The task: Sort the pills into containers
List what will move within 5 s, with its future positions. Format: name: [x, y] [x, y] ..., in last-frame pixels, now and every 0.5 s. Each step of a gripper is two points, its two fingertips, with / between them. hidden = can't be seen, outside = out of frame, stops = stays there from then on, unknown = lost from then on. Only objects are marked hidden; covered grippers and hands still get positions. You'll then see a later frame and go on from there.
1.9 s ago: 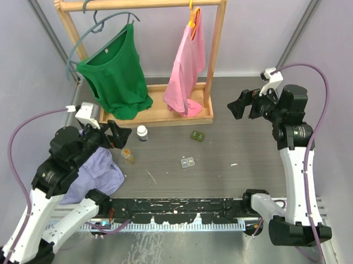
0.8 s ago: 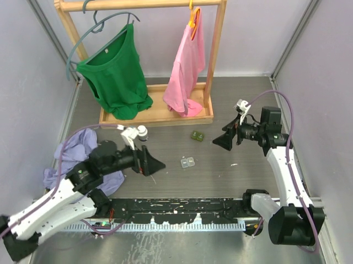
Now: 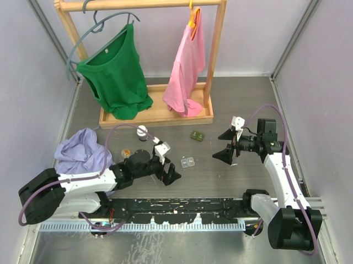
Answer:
clear plastic pill box: [188, 162] [188, 162] [188, 162] [188, 164] [190, 164] [191, 169] [190, 165] stops
robot's left gripper: [170, 161]/[181, 175] [176, 159]/[182, 177] [183, 156]/[188, 169] [184, 160]/[188, 168] [186, 163]/[189, 170] [188, 166]/[190, 174] [187, 163]/[190, 171] [185, 160]/[188, 168] [185, 159]/[188, 168] [182, 154]/[190, 174] [179, 153]/[189, 171]
robot's right gripper: [213, 155]/[218, 137] [212, 162]/[215, 143] [212, 165]/[214, 145] [211, 166]/[213, 146] [209, 170]/[208, 149] [202, 165]/[203, 146] [195, 158]/[198, 149] [191, 162]/[192, 157] [189, 162]/[189, 161] stops

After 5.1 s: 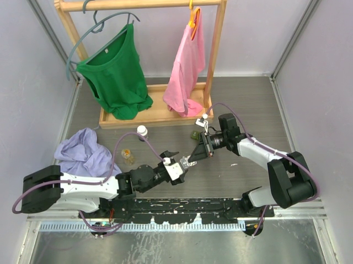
robot's left gripper: [179, 153]/[188, 169] [181, 155]/[188, 166] [182, 158]/[186, 166] [182, 159]/[186, 167] [177, 152]/[185, 163] [174, 148]/[181, 154] [176, 147]/[181, 151] [169, 144]/[183, 153] [160, 145]/[176, 153] [159, 150]/[175, 156] [160, 152]/[176, 157]
robot's right gripper: [188, 161]/[188, 160] [188, 161]/[188, 160] [188, 160]/[188, 160] [188, 161]/[188, 161] [188, 161]/[188, 161] [188, 161]/[188, 161] [188, 162]/[188, 161] [188, 162]/[188, 161] [189, 161]/[190, 161] [193, 162]/[194, 162] [194, 162]/[196, 162]

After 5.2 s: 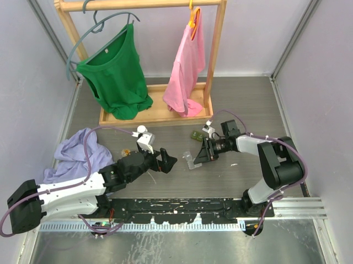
white pill bottle: [142, 133] [142, 133] [142, 133] [142, 133] [142, 133] [142, 133] [142, 133] [143, 133] [146, 134] [173, 156] [189, 163]
robot's left gripper: [160, 152]/[176, 158] [162, 153]/[178, 159] [162, 154]/[178, 159] [159, 154]/[175, 160] [144, 145]/[162, 151] [130, 134]/[148, 135] [134, 130]/[147, 131] [136, 130]/[146, 130] [140, 130]/[146, 130] [165, 154]/[170, 156] [182, 157]/[186, 160]
robot's right gripper: [195, 162]/[197, 162] [195, 162]/[198, 162] [198, 158]/[204, 158] [204, 148]/[210, 147] [207, 146]/[215, 135] [207, 152]/[213, 138] [207, 152]/[212, 139] [207, 153]/[212, 139] [207, 153]/[211, 140] [208, 168]/[207, 147] [209, 173]/[207, 151]

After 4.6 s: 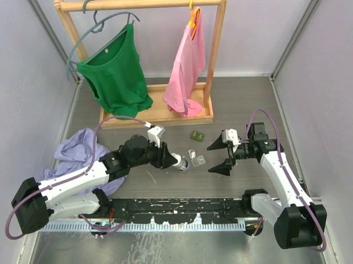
white pill bottle: [179, 162] [192, 163] [194, 163] [198, 163] [202, 162] [204, 161] [205, 161] [205, 163] [205, 165] stops
robot's left gripper: [171, 156]/[176, 159] [183, 158]/[187, 161] [185, 160]/[190, 163] [187, 158]/[191, 161] [193, 158]/[198, 161] [196, 157]/[200, 159] [196, 156]/[200, 158] [182, 156]/[190, 173] [192, 159]/[195, 182] [197, 158]/[200, 177] [198, 160]/[201, 174]
robot's right gripper: [208, 169]/[207, 149] [209, 173]/[207, 151] [209, 175]/[206, 153] [208, 172]/[206, 152] [204, 172]/[202, 153] [201, 171]/[199, 155] [200, 169]/[199, 157] [202, 174]/[199, 162] [203, 177]/[200, 165] stops

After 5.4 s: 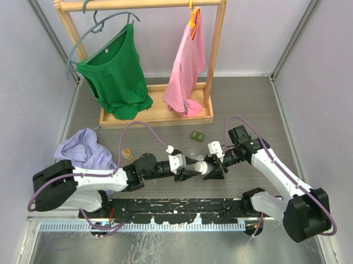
robot's left gripper: [199, 163]/[201, 171] [197, 163]/[201, 168] [197, 162]/[203, 164] [190, 162]/[203, 175] [191, 162]/[198, 184] [190, 159]/[195, 182] [193, 158]/[197, 179] [199, 159]/[202, 173] [199, 162]/[201, 170] [196, 163]/[201, 168] [194, 159]/[203, 169]

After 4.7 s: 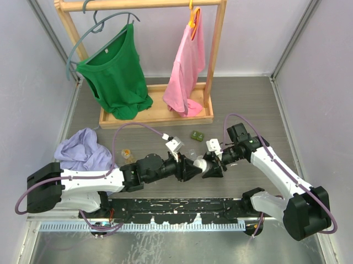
robot's left gripper: [196, 163]/[201, 168] [193, 158]/[203, 171] [188, 160]/[196, 181] [190, 153]/[195, 175] [197, 155]/[200, 173] [198, 161]/[200, 169] [200, 162]/[202, 169] [198, 160]/[204, 170] [188, 152]/[196, 168] [185, 152]/[191, 174] [191, 156]/[194, 180]

